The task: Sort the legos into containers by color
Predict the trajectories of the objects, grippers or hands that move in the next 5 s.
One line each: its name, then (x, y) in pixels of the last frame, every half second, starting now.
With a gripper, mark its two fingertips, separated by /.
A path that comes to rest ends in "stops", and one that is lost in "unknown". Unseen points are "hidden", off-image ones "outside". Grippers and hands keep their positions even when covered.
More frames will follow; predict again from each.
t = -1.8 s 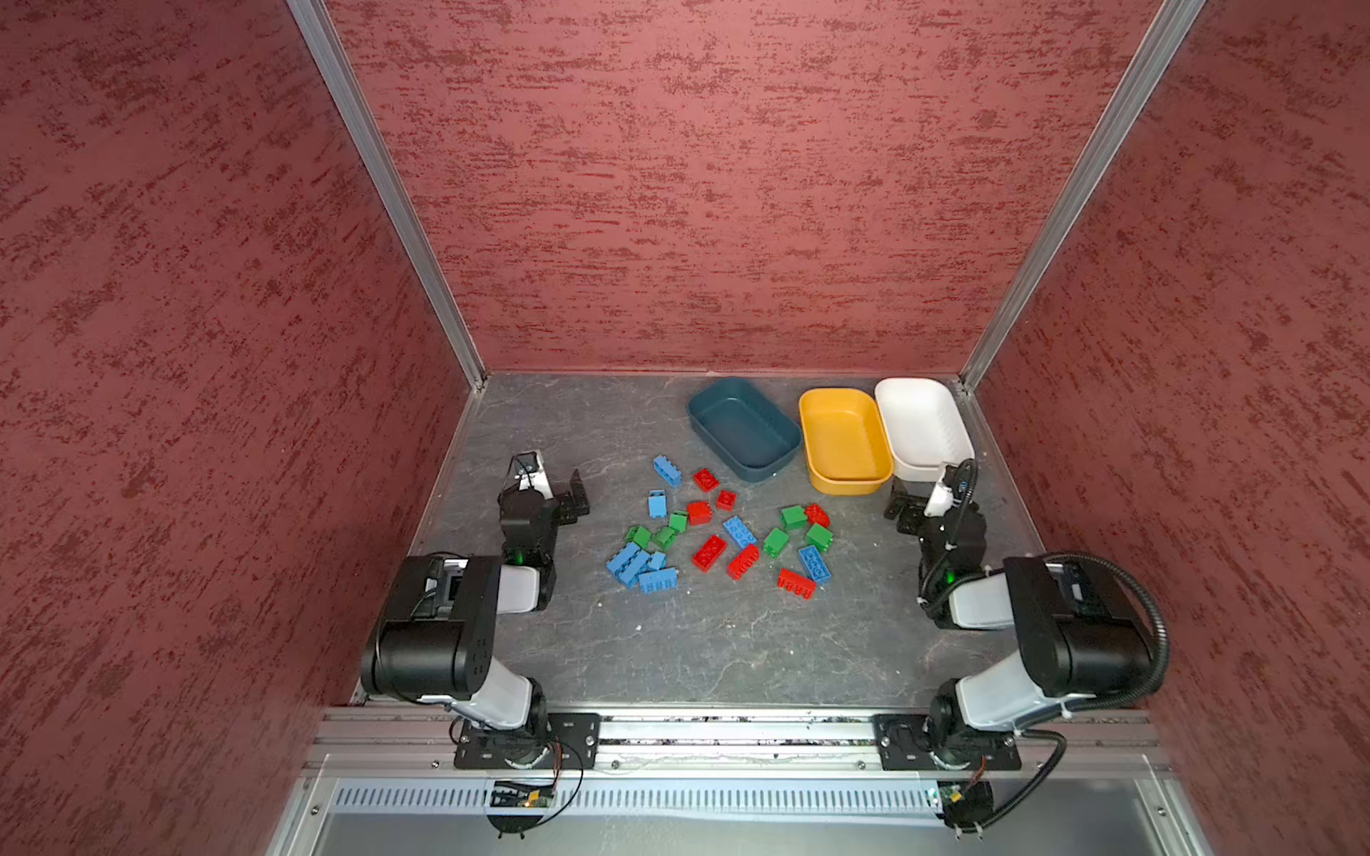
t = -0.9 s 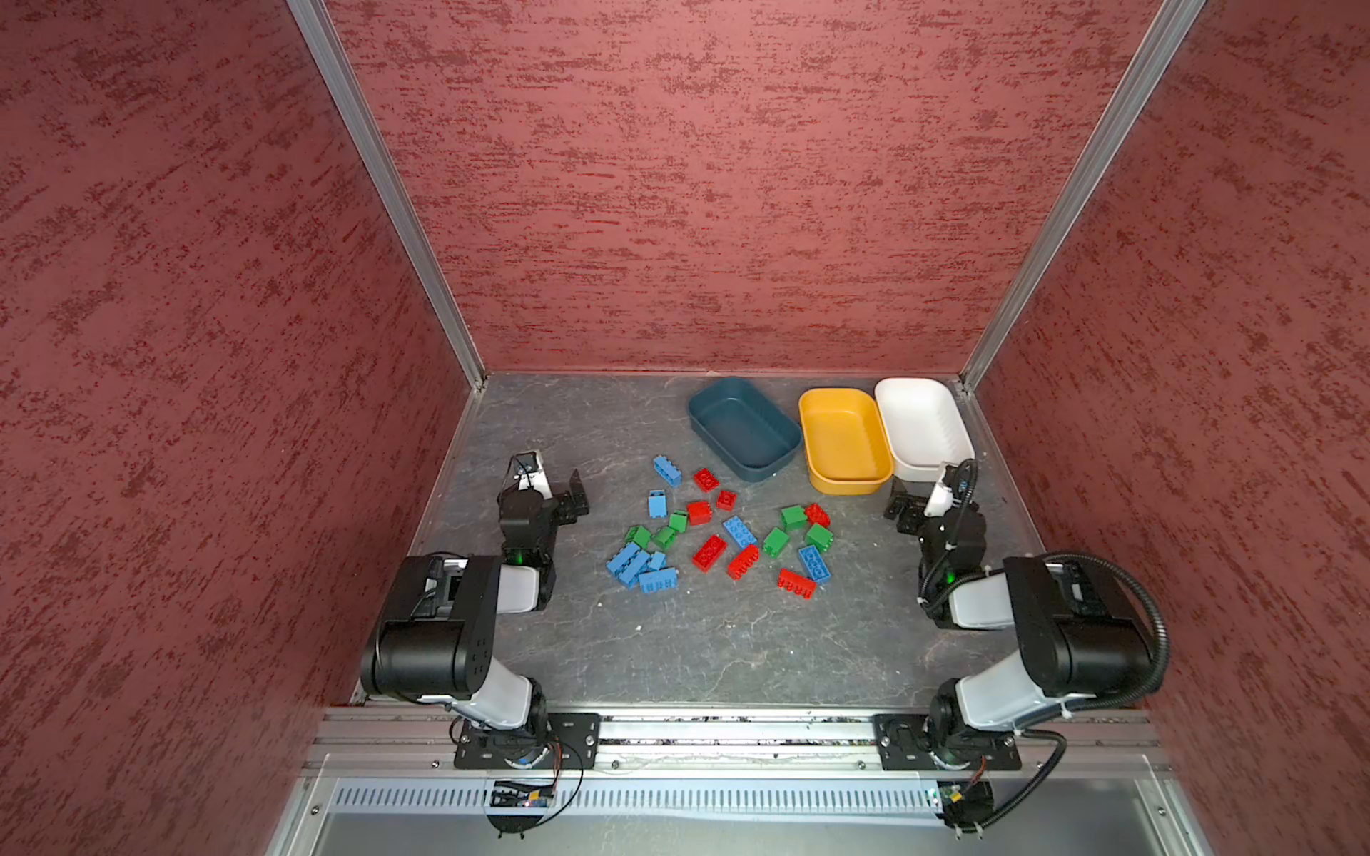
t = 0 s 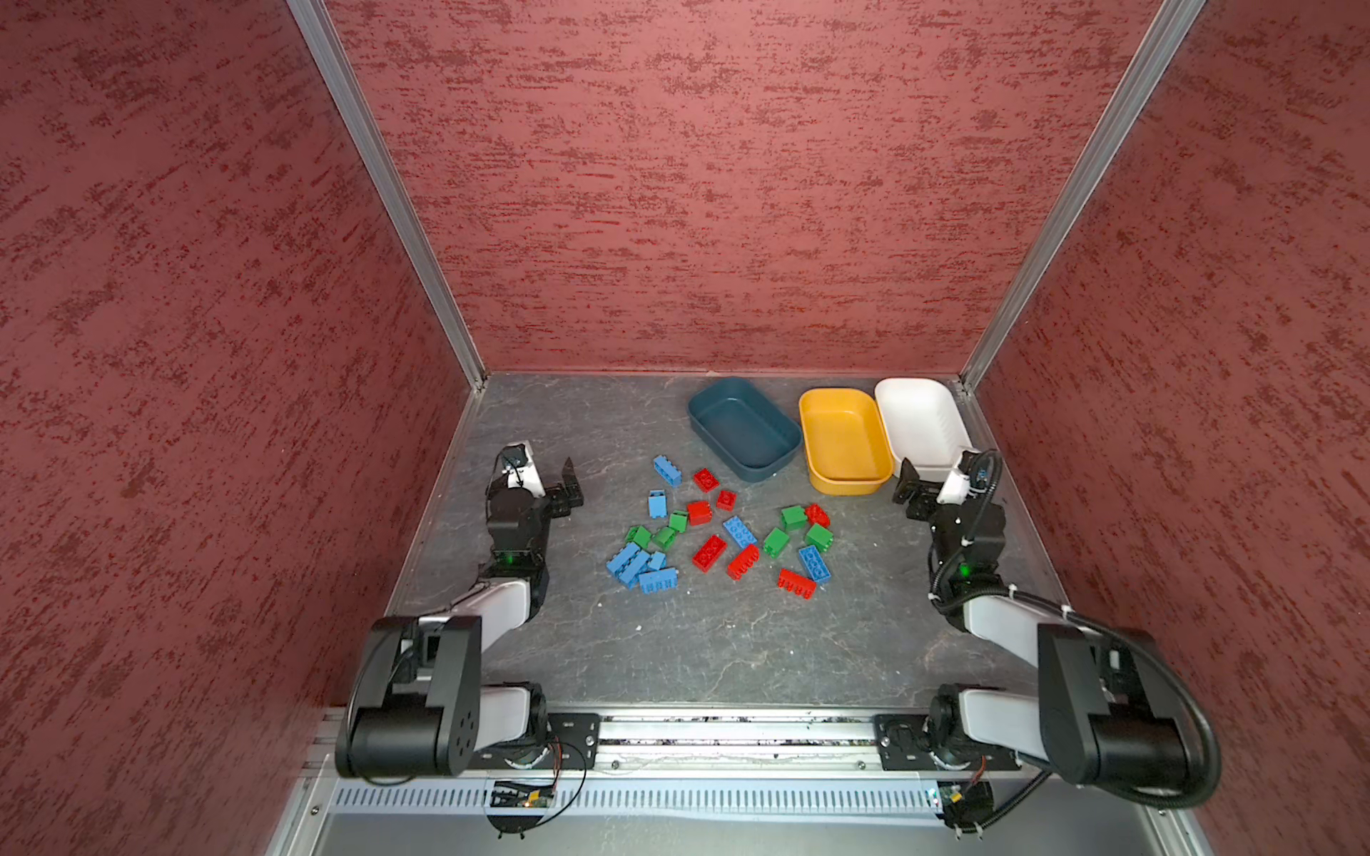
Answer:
green square brick: (820, 537) (820, 537) (820, 537) (820, 537) hidden hidden (747, 437) stops
robot's left gripper: (514, 468)/(567, 461) (550, 455)/(601, 441) (608, 465)/(658, 453) (614, 463)/(664, 453) (617, 463)/(667, 454) (628, 456)/(678, 448) (633, 473)/(683, 464) (640, 483)/(689, 475) stops
robot's right gripper: (904, 461)/(957, 470) (876, 476)/(916, 493) (816, 516)/(858, 529) (806, 538)/(838, 539) (815, 534)/(839, 533) (780, 473)/(802, 472) (745, 422)/(777, 420) (775, 498)/(809, 493) (776, 511)/(806, 505) (777, 518)/(800, 512) (773, 488)/(794, 483)

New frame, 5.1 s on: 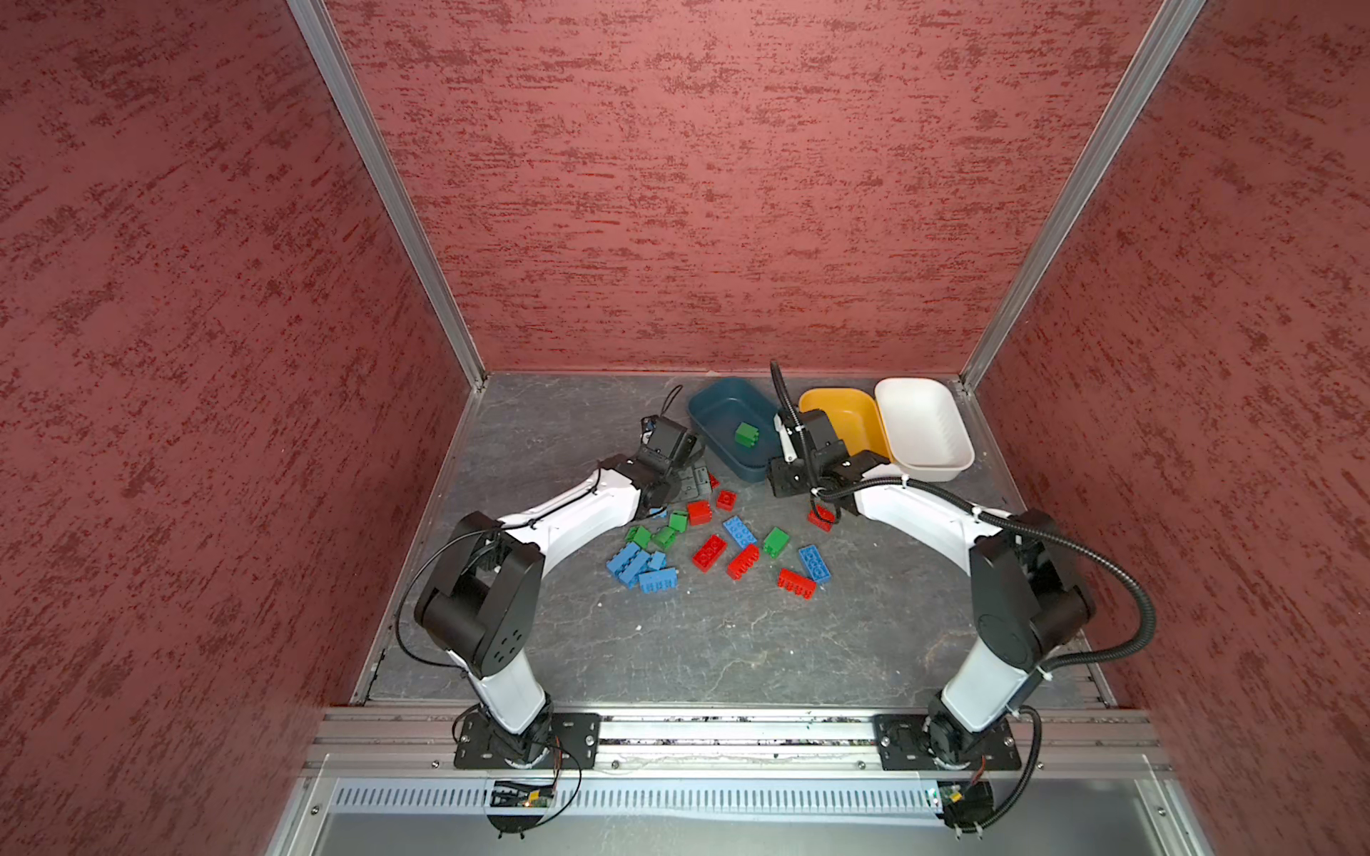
small red brick: (822, 516) (822, 516) (822, 516) hidden (822, 516) hidden hidden hidden (830, 454) stops
robot's left gripper: (651, 486)/(699, 478) (649, 489)/(697, 478) (658, 490)/(707, 480) (696, 496)/(745, 490) (696, 494)/(745, 489) (696, 496)/(745, 492) (708, 503)/(757, 506) (719, 526)/(767, 539) (735, 558)/(763, 574) stops
robot's right gripper: (767, 473)/(788, 469) (739, 428)/(759, 425) (753, 454)/(788, 447) (803, 503)/(845, 511) (791, 510)/(826, 508) (800, 523)/(819, 520) (807, 501)/(823, 498) (833, 450)/(849, 451) (821, 432)/(862, 435) (821, 476)/(868, 485) (793, 553)/(830, 557)

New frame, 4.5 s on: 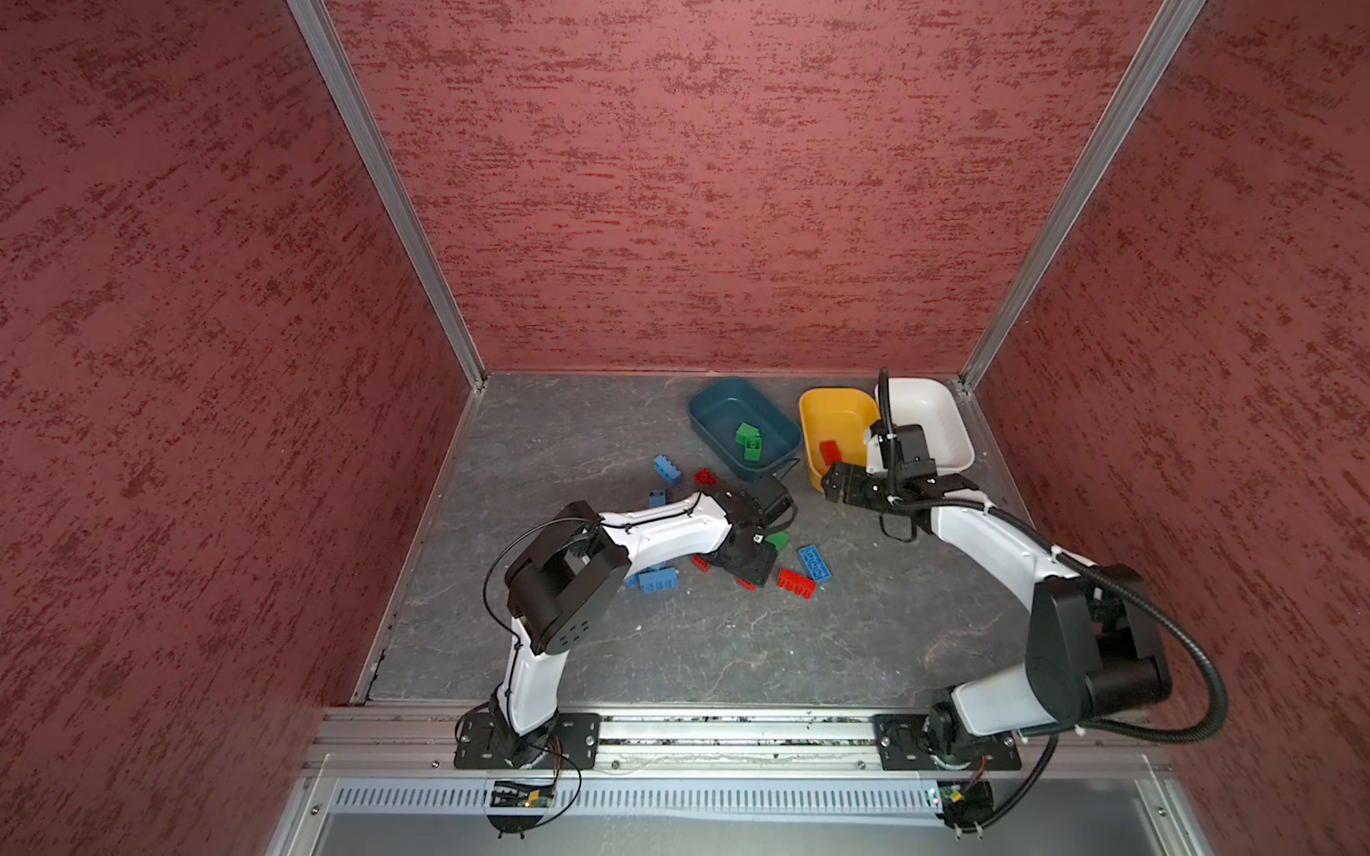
long blue brick: (814, 563) (814, 563) (814, 563) (814, 563) hidden hidden (918, 454) (918, 454) hidden hidden hidden
robot's left gripper: (731, 559)/(760, 575) (732, 568)/(768, 583) (731, 561)/(776, 580) (739, 531)/(786, 549) (776, 511)/(821, 534) (774, 507)/(820, 529) (771, 520)/(807, 540) (757, 521)/(789, 541) (757, 533)/(779, 547) (766, 534)/(779, 542) (754, 438)/(768, 442)
robot's right gripper: (821, 484)/(867, 492) (794, 554)/(830, 558) (797, 565)/(826, 565) (807, 552)/(823, 552) (858, 489)/(874, 495) (918, 435)/(933, 441) (920, 431)/(953, 440) (908, 424)/(957, 441) (889, 430)/(935, 450) (878, 429)/(923, 449) (843, 452)/(889, 466)

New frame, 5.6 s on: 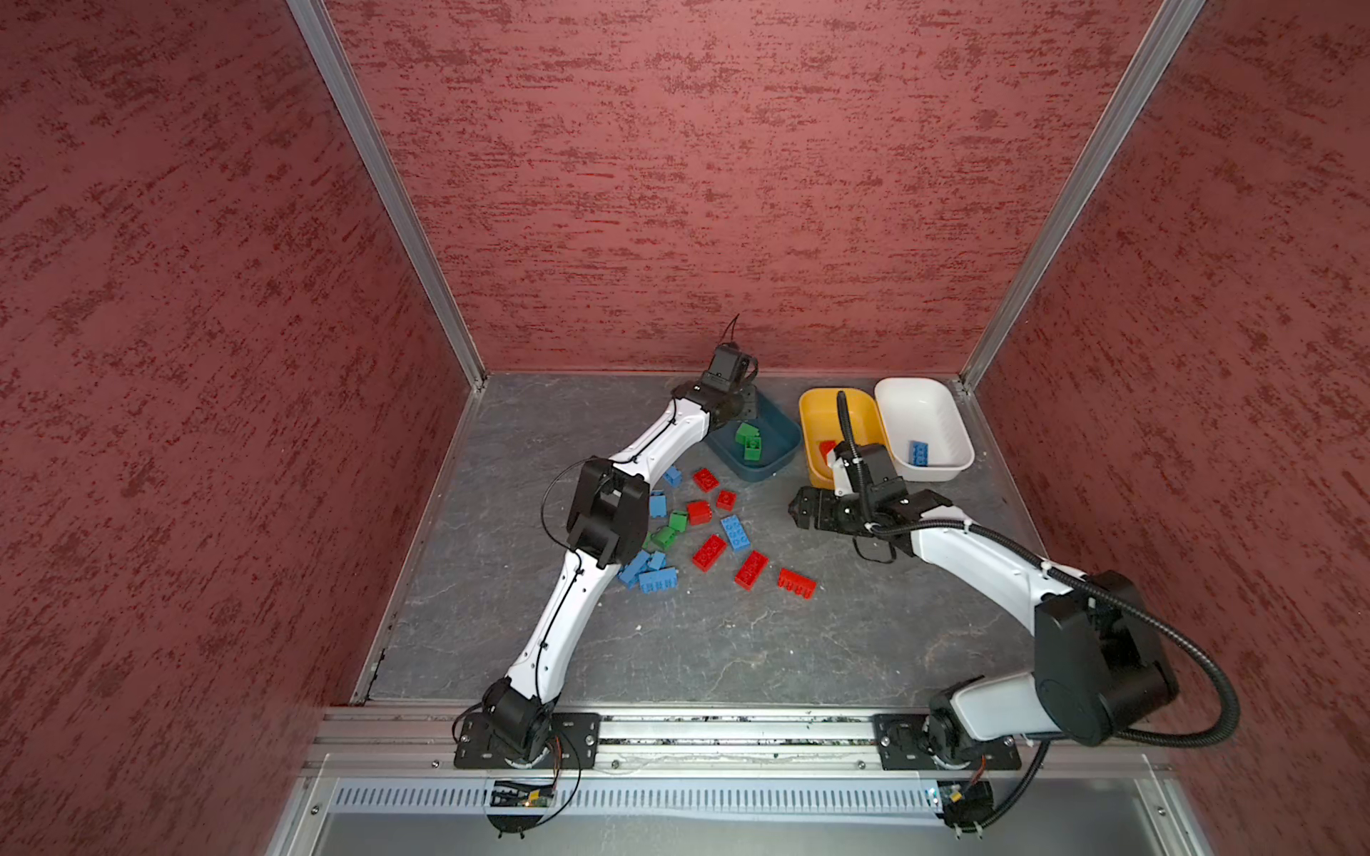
long red brick: (796, 582) (796, 582) hidden hidden (811, 522) hidden hidden (852, 441) hidden (852, 441) (852, 441)
robot's left gripper: (733, 400)/(754, 400) (724, 402)/(768, 402) (714, 394)/(760, 394) (708, 401)/(754, 400) (697, 412)/(744, 411) (681, 428)/(728, 424) (673, 444)/(721, 440) (664, 464)/(712, 460) (659, 462)/(707, 457) (638, 470)/(685, 457) (624, 497)/(672, 483)
robot's right gripper: (788, 510)/(834, 516) (764, 570)/(807, 569) (770, 597)/(799, 591) (787, 591)/(799, 588) (804, 521)/(816, 519) (862, 447)/(874, 448) (851, 425)/(862, 425) (833, 425)/(862, 424) (787, 470)/(834, 459) (731, 560)/(768, 535) (732, 587)/(766, 556)

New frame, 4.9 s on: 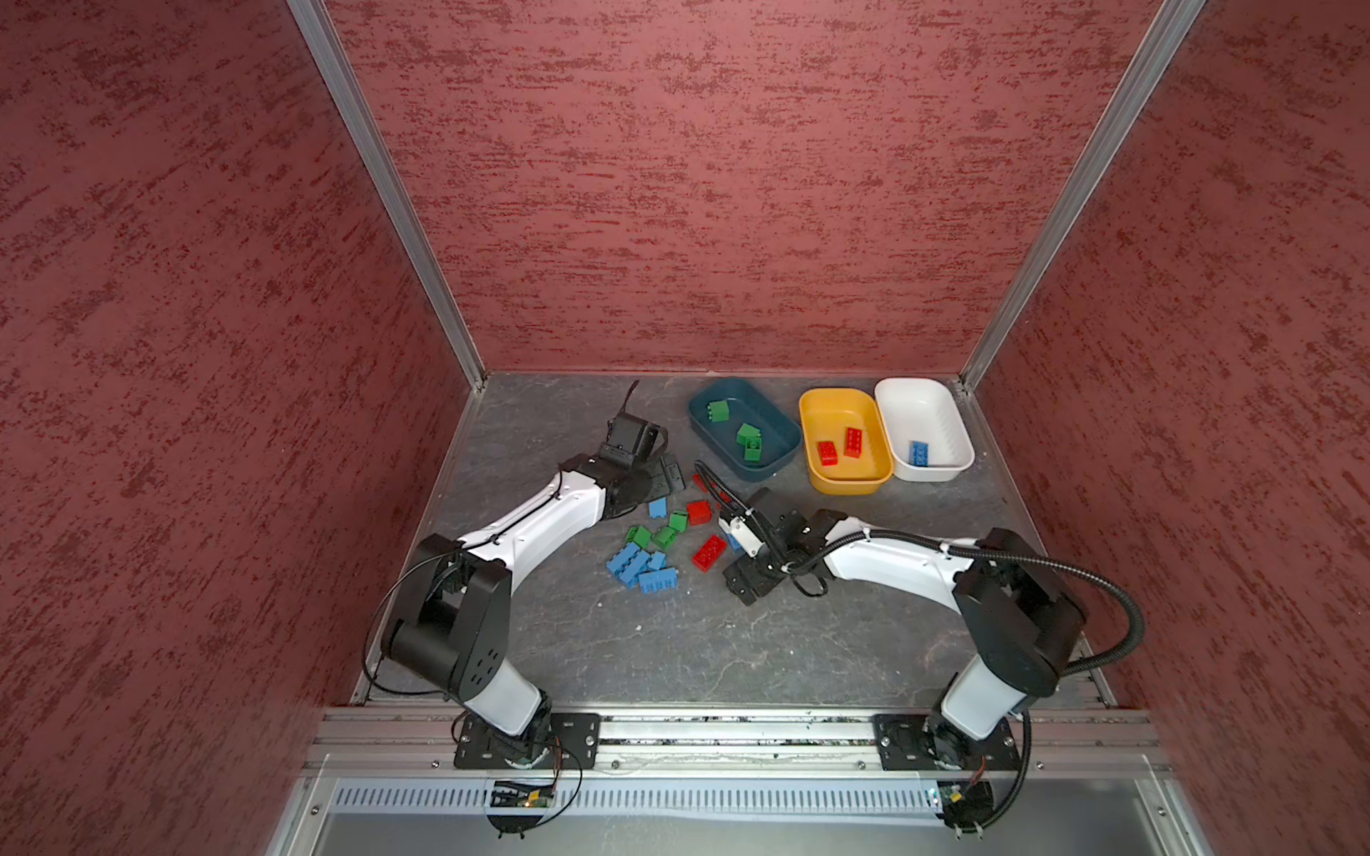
robot's left gripper: (627, 491)/(674, 477) (614, 533)/(664, 518) (622, 570)/(675, 561) (640, 572)/(691, 574) (680, 572)/(730, 580) (669, 568)/(719, 580) (655, 567)/(705, 578) (664, 572)/(714, 587) (645, 569)/(693, 582) (665, 599)/(704, 614) (672, 604)/(683, 608)
robot's right gripper: (731, 587)/(766, 557) (740, 586)/(765, 562) (744, 582)/(768, 560) (756, 549)/(784, 532) (810, 462)/(841, 461) (823, 417)/(860, 422) (821, 419)/(865, 427) (819, 423)/(862, 433) stops

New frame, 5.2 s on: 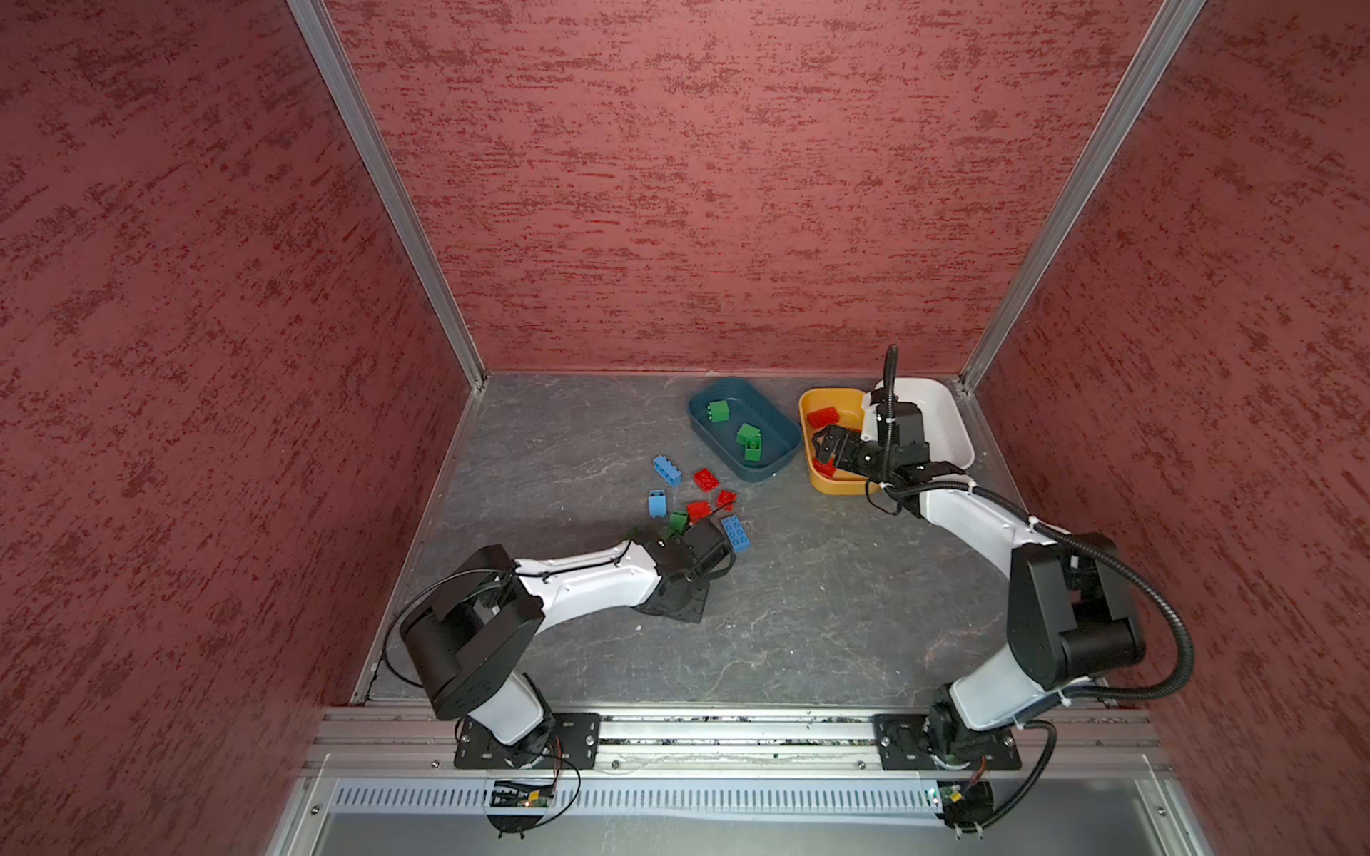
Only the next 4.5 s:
long blue brick: hidden (760, 488) (780, 477) (810, 465) (905, 438) stops
robot's left gripper: (675, 601)/(685, 605) (744, 509)/(754, 513) (776, 487)/(784, 492) (750, 469)/(791, 489) (684, 460)/(732, 465) (627, 494)/(676, 486) (625, 553)/(676, 542) (624, 568)/(655, 567) (626, 566)/(655, 567) (636, 554)/(667, 555)
robot's right gripper: (813, 438)/(854, 450) (783, 458)/(812, 472) (765, 471)/(780, 479) (793, 459)/(804, 463) (916, 416)/(930, 424) (920, 404)/(934, 411) (891, 402)/(934, 418) stops

